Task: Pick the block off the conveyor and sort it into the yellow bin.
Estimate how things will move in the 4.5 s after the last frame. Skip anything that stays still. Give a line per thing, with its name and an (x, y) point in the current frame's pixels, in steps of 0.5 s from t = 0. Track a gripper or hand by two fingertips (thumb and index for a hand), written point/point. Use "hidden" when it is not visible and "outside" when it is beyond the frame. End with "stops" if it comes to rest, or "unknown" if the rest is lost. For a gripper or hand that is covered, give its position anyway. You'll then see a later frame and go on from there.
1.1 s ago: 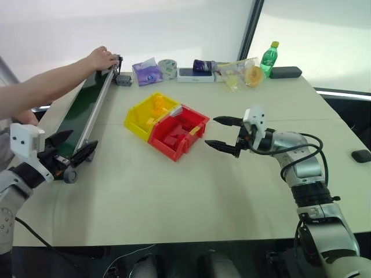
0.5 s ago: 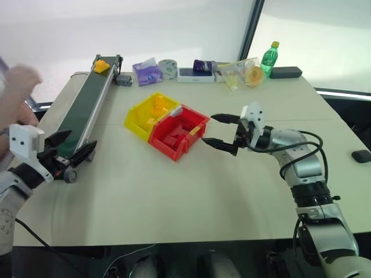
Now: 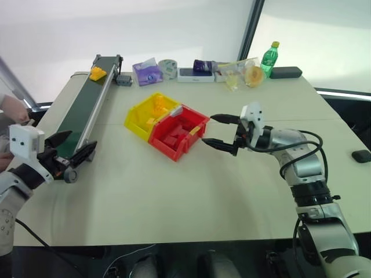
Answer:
yellow toy block: (97, 74) (91, 82) (88, 91) (83, 102) (77, 114) (69, 128) (60, 142) (76, 142) (108, 133) (140, 123)
left gripper: (72, 131)/(97, 141) (59, 137)/(86, 145) (23, 158)/(56, 159) (18, 160)/(52, 160) (21, 157)/(54, 156) (29, 149)/(59, 150) (42, 144)/(66, 147) (66, 134)/(87, 137) (97, 117)/(118, 120) (128, 100)/(149, 104)
human hand on the right: (12, 156)/(13, 160) outside outside outside outside outside outside outside outside (8, 167)/(6, 173)
human hand on the left: (20, 122)/(28, 120) (6, 118)/(11, 126) (7, 114)/(13, 122) (8, 114)/(14, 121) (9, 116)/(15, 120) (9, 117)/(16, 122) (8, 119)/(16, 123) (8, 119)/(17, 122) (9, 118)/(18, 121) (11, 117)/(19, 121)

